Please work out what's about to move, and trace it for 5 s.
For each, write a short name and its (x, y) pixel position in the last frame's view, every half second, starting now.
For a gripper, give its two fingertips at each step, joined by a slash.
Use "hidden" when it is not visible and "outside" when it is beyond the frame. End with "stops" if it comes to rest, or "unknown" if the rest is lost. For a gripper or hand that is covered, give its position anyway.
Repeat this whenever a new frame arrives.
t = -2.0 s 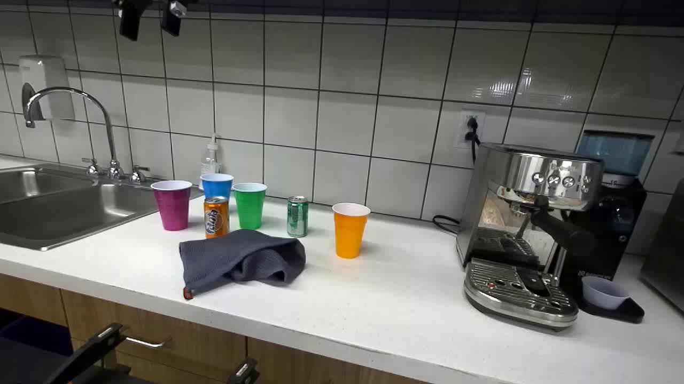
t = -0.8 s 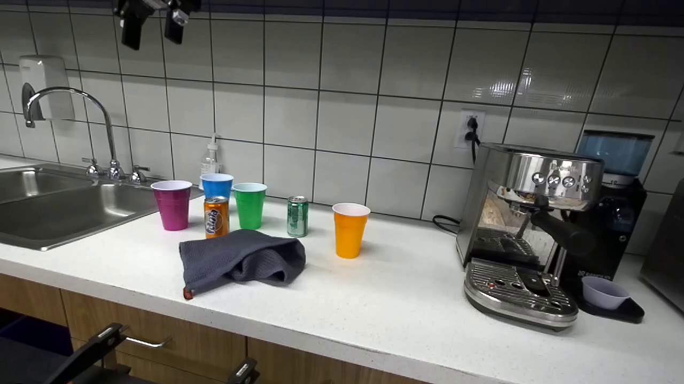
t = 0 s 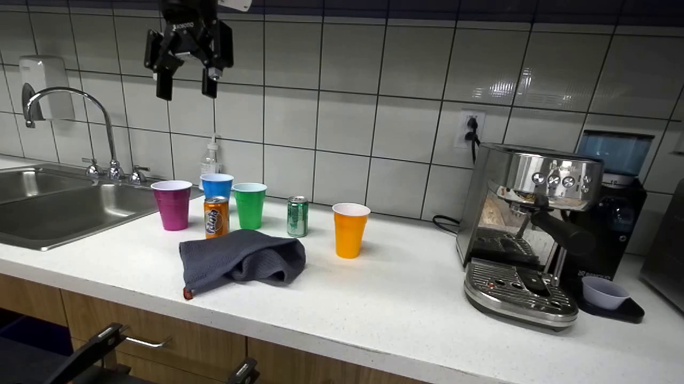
gripper: (211, 97)/(167, 99) (260, 131)/(212, 132) (284, 159)/(236, 160) (284, 158)/(236, 159) (284, 159)/(236, 160) (290, 174)/(245, 174) (310, 193)/(269, 191) (328, 195)/(290, 192) (345, 197)/(310, 194) (352, 203)/(319, 200) (353, 213)/(322, 210)

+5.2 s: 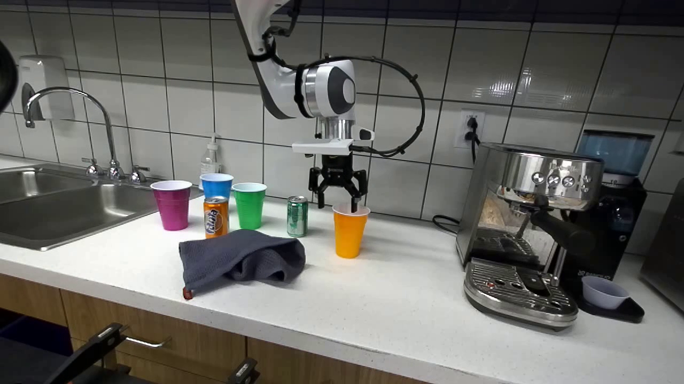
orange plastic cup: (349, 229) (350, 229) (354, 229) (360, 224) (359, 210) (349, 197) (336, 189) (319, 178) (301, 166) (287, 158) (278, 154)
gripper: (354, 213)/(322, 210) (349, 216)/(327, 214) (342, 216)/(339, 216) (349, 211)/(347, 211) (347, 197)/(345, 197) (336, 183)/(335, 183) (322, 176)/(320, 176) (307, 165)/(305, 165) (286, 153)/(284, 153) (272, 146)/(270, 146) (264, 142)/(262, 142)

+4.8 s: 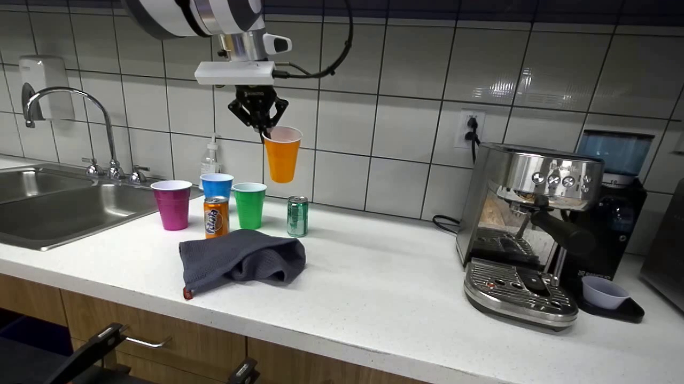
orange plastic cup: (282, 154) (271, 154) (261, 156) (256, 157) (252, 161) (250, 165) (249, 169) (250, 172) (249, 173) (248, 175) (248, 187)
gripper: (268, 142)/(266, 142) (256, 143)/(254, 143) (247, 145)/(245, 145) (243, 147)/(241, 147) (238, 149)/(236, 149) (236, 155)/(235, 155) (236, 159)/(234, 159) (237, 162)/(235, 162) (235, 163)/(234, 163) (234, 165)/(232, 165) (244, 165)/(226, 167)

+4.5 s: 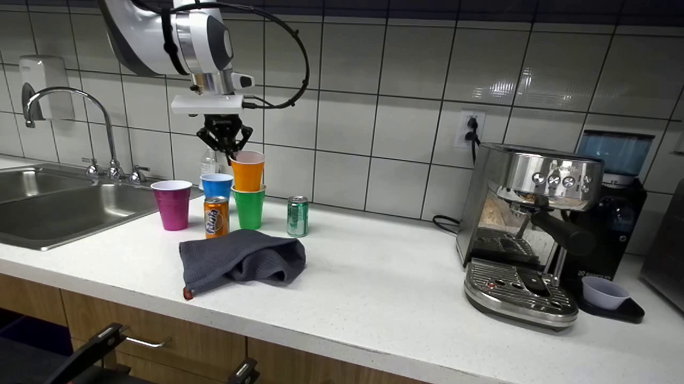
orange plastic cup: (248, 175) (248, 188) (249, 201) stops
gripper: (234, 165)/(232, 165) (244, 165)/(225, 167) (254, 161)/(220, 164) (255, 163)/(221, 166) (255, 163)/(221, 166) (255, 163)/(221, 166) (255, 163)/(221, 166) (255, 164)/(221, 166) (253, 163)/(219, 165) (245, 164)/(212, 165) (237, 166)/(207, 165)

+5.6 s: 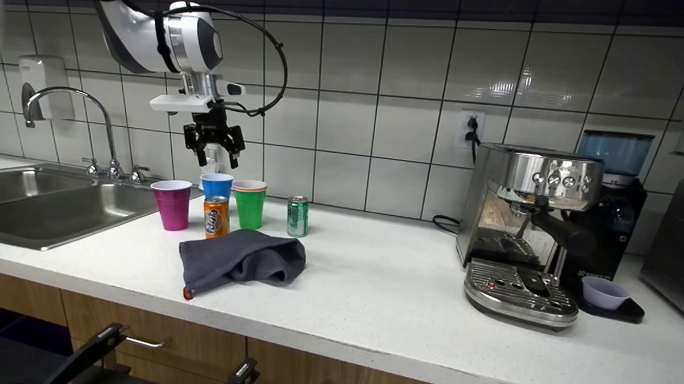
gripper: (235, 168)/(205, 167) (233, 173)/(204, 171) (229, 175)/(204, 172) (225, 174)/(204, 169) (218, 174)/(202, 169) (214, 176)/(202, 171) (208, 177)/(201, 171) (209, 178)/(205, 172) (213, 184)/(211, 178) (216, 189)/(216, 183) (217, 190)/(216, 184)

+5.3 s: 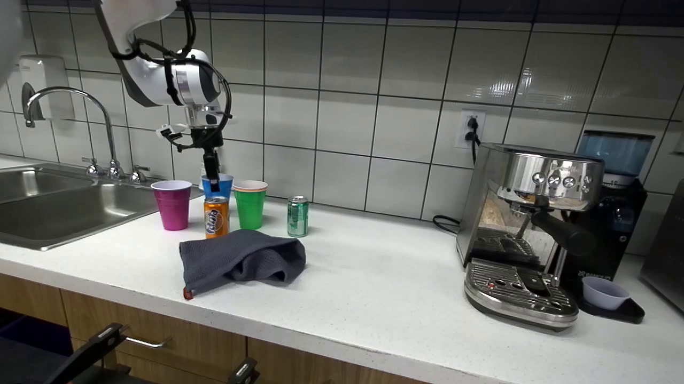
blue plastic cup: (217, 194) (216, 195) (216, 195) (214, 190) (213, 179) (219, 174) (224, 169) (224, 163) (221, 156) (220, 151) (218, 145)
gripper: (217, 192)/(217, 187) (217, 192)/(217, 191) (217, 188)/(217, 188) (216, 184)/(216, 183) (216, 170)/(216, 169) (229, 166)/(228, 166) (232, 164)/(232, 163) (230, 155)/(229, 155) (225, 150)/(224, 150) (222, 145)/(221, 145) (221, 138)/(220, 137)

